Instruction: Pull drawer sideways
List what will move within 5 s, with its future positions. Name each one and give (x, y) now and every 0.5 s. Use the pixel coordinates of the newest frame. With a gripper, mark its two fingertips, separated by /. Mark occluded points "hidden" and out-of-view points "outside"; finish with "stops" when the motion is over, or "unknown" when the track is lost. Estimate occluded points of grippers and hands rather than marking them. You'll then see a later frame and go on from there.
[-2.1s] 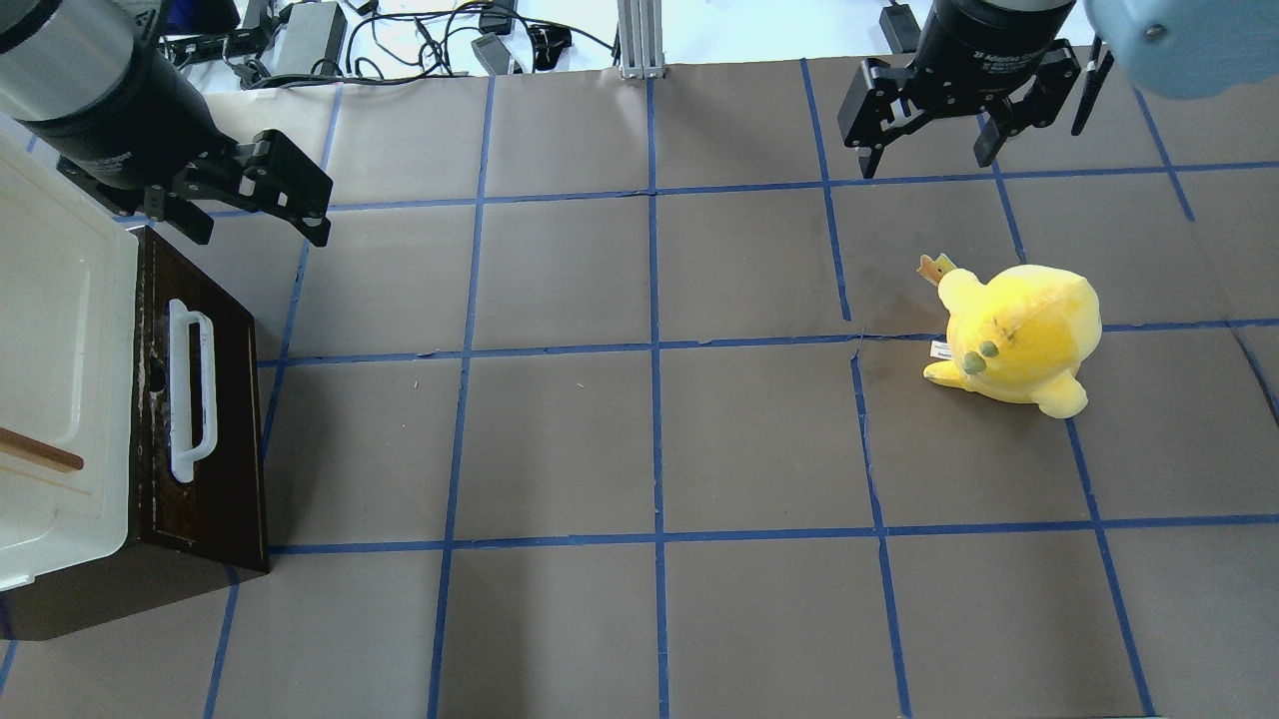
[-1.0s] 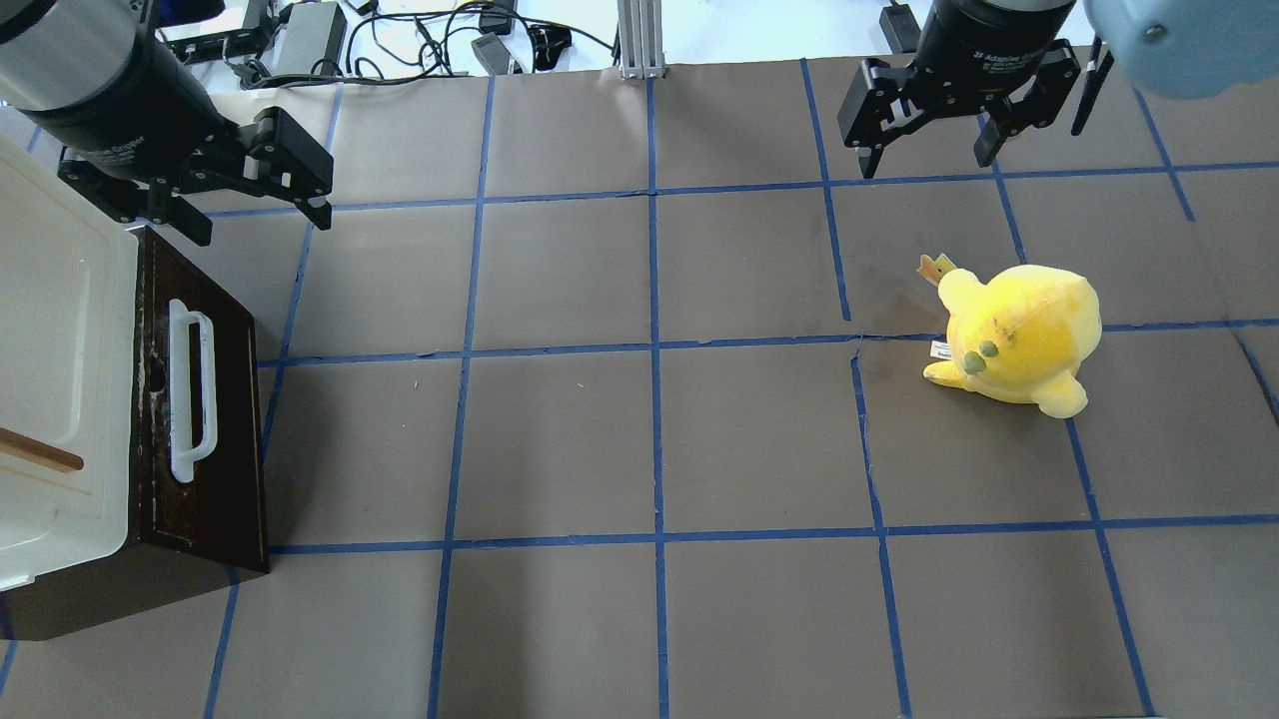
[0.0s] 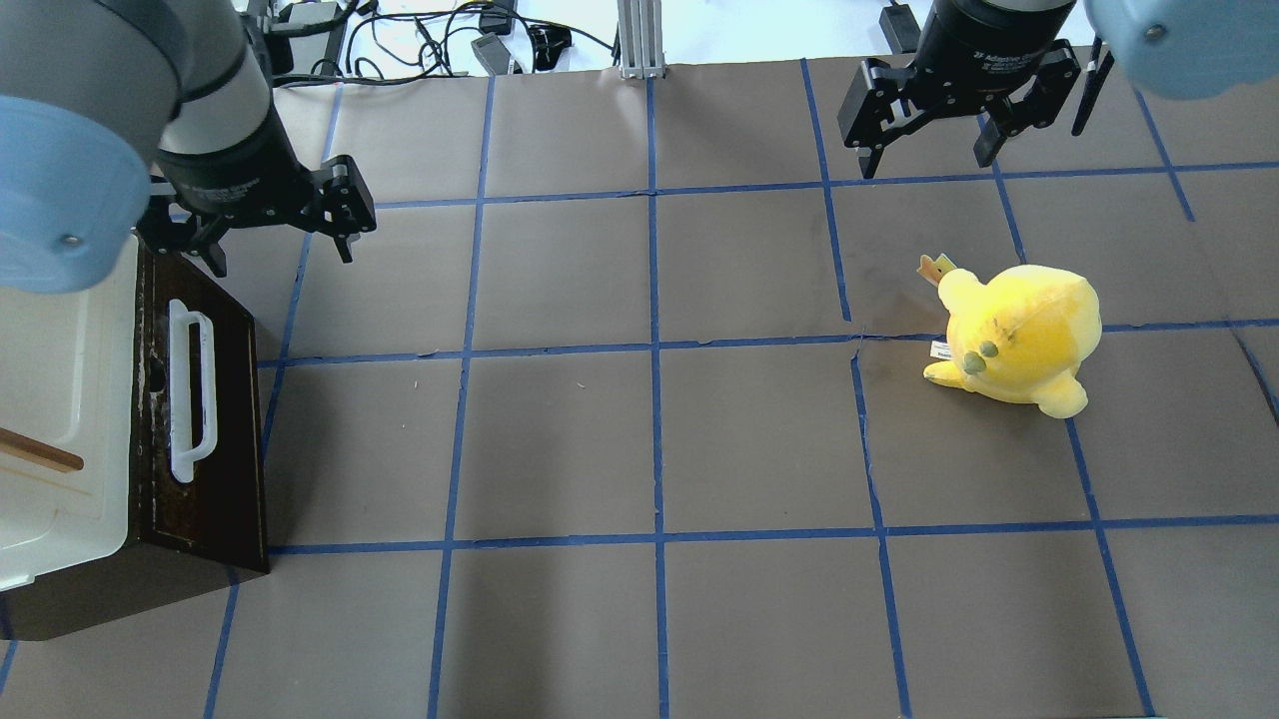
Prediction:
robot's left gripper: (232, 278)/(344, 266) (211, 337)/(314, 337) (208, 376)/(301, 385) (185, 367)/(272, 387) (185, 335)/(263, 366) (189, 323)/(257, 360) (191, 334)/(255, 374) (186, 343)/(248, 382) (176, 350)/(233, 385) (180, 358)/(217, 381) (181, 356)/(215, 377)

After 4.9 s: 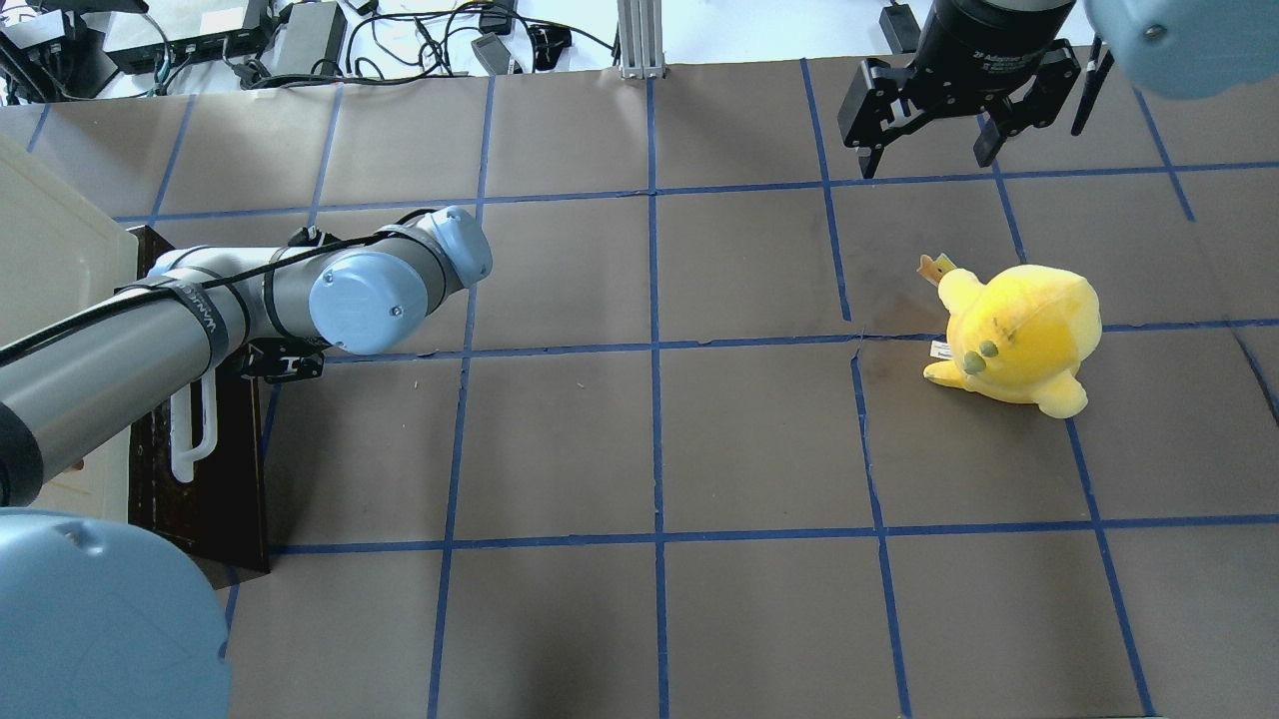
brown wooden drawer with white handle: (120, 405) (120, 405) (120, 405) (118, 403) (120, 398) (125, 397) (139, 394) (155, 390) (170, 387) (185, 383) (200, 379)
robot's left gripper: (181, 357)/(215, 377) (184, 359)/(211, 375) (184, 359)/(208, 374) (187, 360)/(204, 371) (191, 351)/(208, 361) (199, 351)/(216, 361) (212, 348)/(229, 358) (220, 348)/(236, 358) (242, 341)/(258, 351) (260, 333)/(276, 343) (272, 327)/(288, 336)

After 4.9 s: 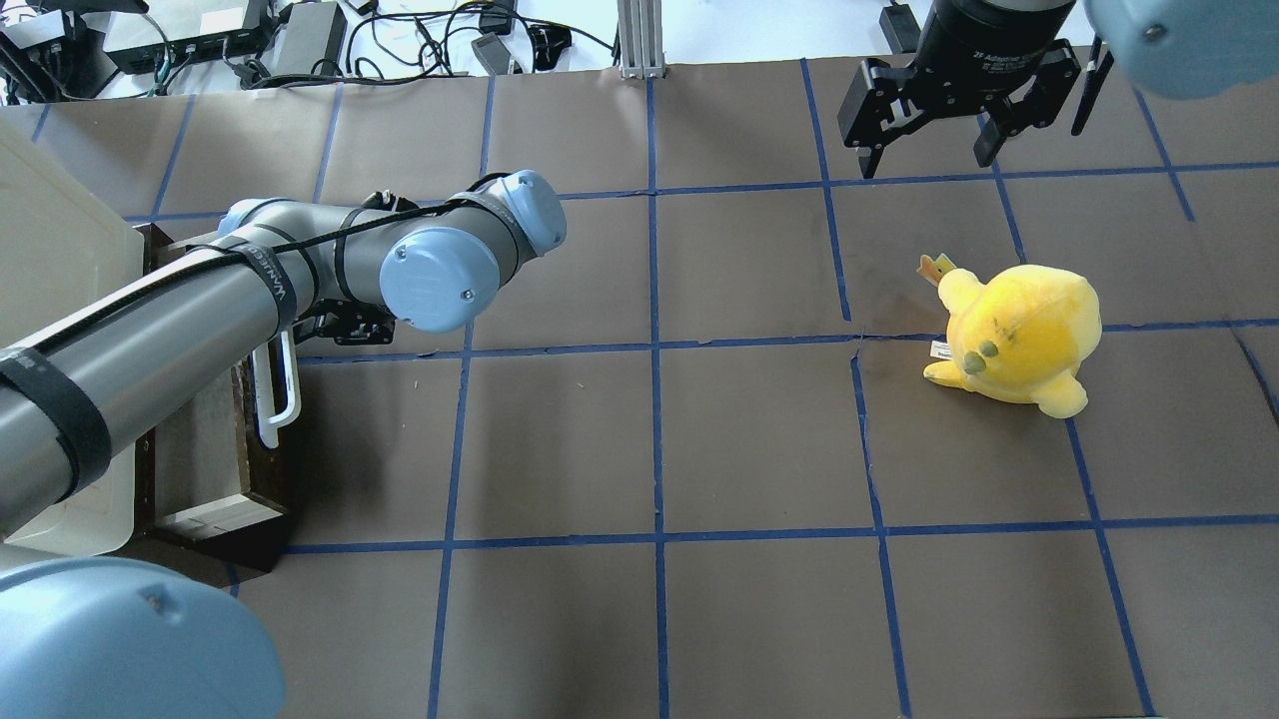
robot's left gripper: (271, 327)/(288, 337) (288, 326)/(304, 336) (293, 325)/(310, 336) (283, 294)/(346, 334) (366, 266)/(448, 301) (357, 226)/(455, 260) (301, 235)/(393, 259) (254, 217)/(359, 244) (241, 200)/(346, 208) (237, 200)/(341, 203) (219, 198)/(327, 203)

